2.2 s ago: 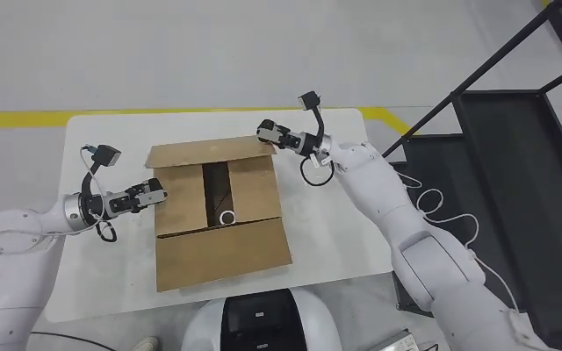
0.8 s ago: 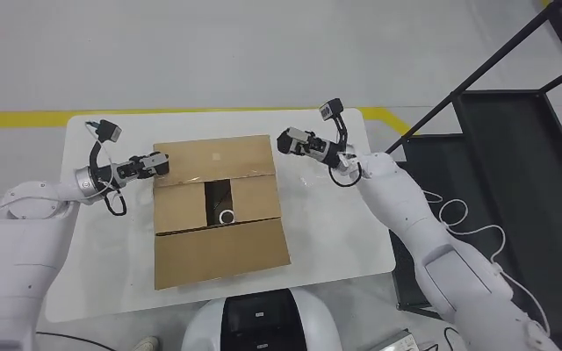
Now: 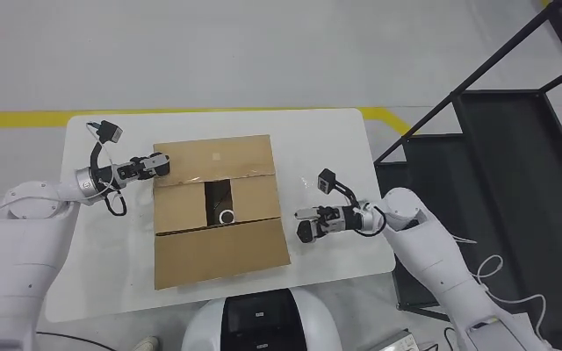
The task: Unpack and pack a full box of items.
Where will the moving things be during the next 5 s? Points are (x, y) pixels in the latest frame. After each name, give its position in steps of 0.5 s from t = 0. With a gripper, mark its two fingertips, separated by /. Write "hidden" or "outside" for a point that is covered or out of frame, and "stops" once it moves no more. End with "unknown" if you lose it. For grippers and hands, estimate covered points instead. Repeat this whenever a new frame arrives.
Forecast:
brown cardboard box: (217, 201) (213, 197) (212, 194) stops
robot's left gripper: (167, 163)/(166, 158) (167, 163)/(166, 158) (167, 163)/(166, 158) (163, 158)/(160, 154) (161, 175)/(159, 168) (157, 184)/(159, 171) stops
robot's right gripper: (297, 212)/(299, 234) (287, 218)/(280, 242) (282, 185)/(265, 210) (268, 176)/(257, 191) (265, 172)/(257, 183) (284, 147)/(273, 152) (323, 178)/(335, 165) (322, 190)/(344, 166) (328, 191)/(354, 167) (332, 184)/(353, 168) (330, 190)/(352, 170)

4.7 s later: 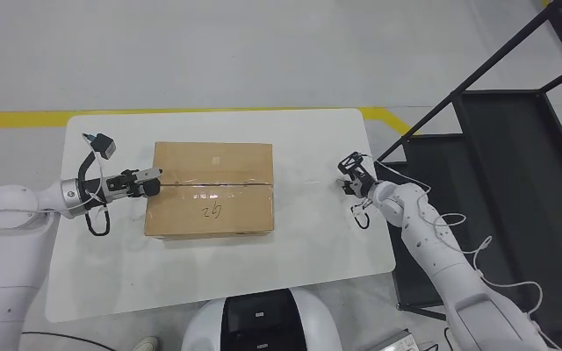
clear tape strip: (321, 181) (321, 181) (321, 181) (321, 181) (321, 181) (321, 177) (316, 168) (304, 159) (283, 153) (274, 162) (274, 162)
robot's left gripper: (157, 184)/(159, 171) (157, 184)/(159, 171) (157, 184)/(159, 171) (157, 184)/(159, 171) (157, 184)/(159, 171) (157, 184)/(159, 171) (157, 184)/(159, 171) (159, 186)/(162, 173) (172, 222)/(180, 216) stops
robot's right gripper: (335, 182)/(349, 171) (329, 190)/(351, 170) (340, 180)/(345, 175) (330, 185)/(360, 163) (327, 186)/(351, 170) (336, 173)/(338, 171) (334, 165)/(335, 165) (325, 148)/(325, 148) (297, 147)/(297, 147) (294, 152)/(294, 152) (294, 152)/(294, 152)

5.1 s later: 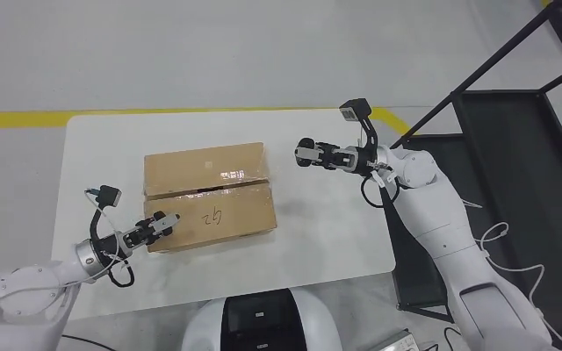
clear tape strip: (274, 162) (274, 163) (274, 164) (274, 164) (274, 164) (274, 164) (280, 162) (311, 160) (335, 155) (324, 154) (293, 159)
robot's left gripper: (171, 220)/(177, 218) (171, 220)/(177, 218) (164, 199)/(157, 196) (129, 175)/(124, 165) (128, 176)/(125, 165) (152, 187)/(145, 181) (157, 190)/(160, 179) (156, 189)/(161, 177) (158, 188)/(165, 175) (159, 185)/(169, 173) (156, 173)/(153, 161)
robot's right gripper: (294, 152)/(294, 152) (294, 152)/(294, 152) (294, 152)/(294, 152) (294, 152)/(294, 152) (294, 152)/(294, 152) (294, 152)/(294, 152) (294, 152)/(294, 152) (339, 156)/(339, 156) (370, 146)/(369, 146) (357, 138)/(356, 138) (310, 141)/(310, 141)

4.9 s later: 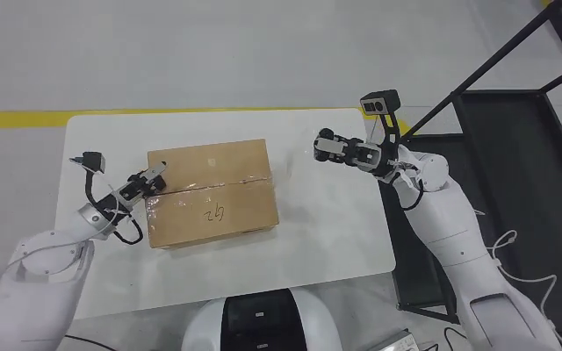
clear tape strip: (294, 160) (289, 154) (282, 153) (284, 151) (294, 148) (306, 146) (298, 147) (282, 145) (277, 142) (267, 145) (251, 154)
robot's left gripper: (160, 177)/(163, 164) (151, 187)/(146, 176) (152, 190)/(159, 177) (152, 190)/(160, 178) (153, 191)/(163, 178) (154, 190)/(166, 178) (157, 188)/(172, 177) (163, 183)/(166, 176) (196, 177)/(204, 169) (189, 181)/(200, 171) (187, 179)/(196, 168)
robot's right gripper: (315, 143)/(314, 143) (300, 139)/(300, 139) (290, 140)/(290, 140) (286, 138)/(286, 138) (312, 123)/(312, 123) (342, 123)/(341, 123) (305, 125)/(304, 125) (289, 124)/(288, 124) (282, 120)/(282, 120) (275, 118)/(275, 118) (235, 136)/(235, 136)

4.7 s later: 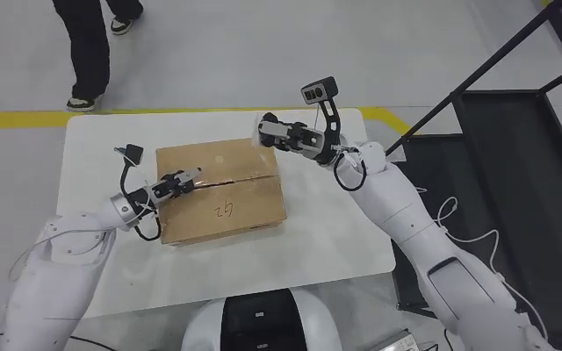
clear tape strip: (261, 148) (244, 158) (232, 169) (227, 175) (224, 173) (225, 172) (226, 171) (225, 174) (222, 182) (220, 186) (218, 187)
robot's left gripper: (188, 181)/(199, 170) (183, 175)/(187, 163) (147, 169)/(138, 156) (140, 174)/(132, 161) (143, 180)/(140, 167) (145, 180)/(145, 167) (148, 183)/(149, 171) (145, 185)/(147, 174) (141, 187)/(142, 177) stops
robot's right gripper: (259, 126)/(259, 126) (228, 142)/(228, 142) (217, 157)/(217, 157) (201, 173)/(201, 173) (200, 147)/(200, 147) (237, 116)/(237, 116) (218, 131)/(218, 131) (196, 162)/(196, 162) (185, 181)/(185, 181) (181, 185)/(181, 185) (178, 185)/(179, 185)

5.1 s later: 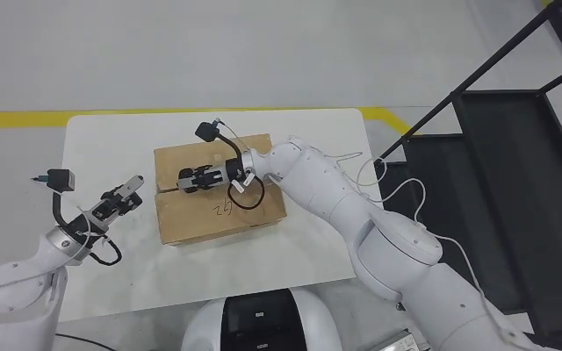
robot's left gripper: (138, 189)/(140, 179) (141, 190)/(142, 180) (139, 188)/(139, 178) (150, 178)/(162, 178) (162, 180)/(173, 182) (161, 182)/(174, 181) (162, 182)/(174, 180) (161, 182)/(173, 179) (155, 183)/(165, 179) (140, 186)/(147, 181) (174, 191)/(180, 191)
robot's right gripper: (175, 186)/(179, 183) (170, 182)/(182, 167) (167, 181)/(172, 159) (209, 169)/(209, 162) (239, 195)/(237, 198) (226, 183)/(235, 186) (217, 169)/(223, 174) (206, 181)/(219, 186) (190, 179)/(202, 186) (175, 182)/(188, 187) (218, 142)/(217, 153)

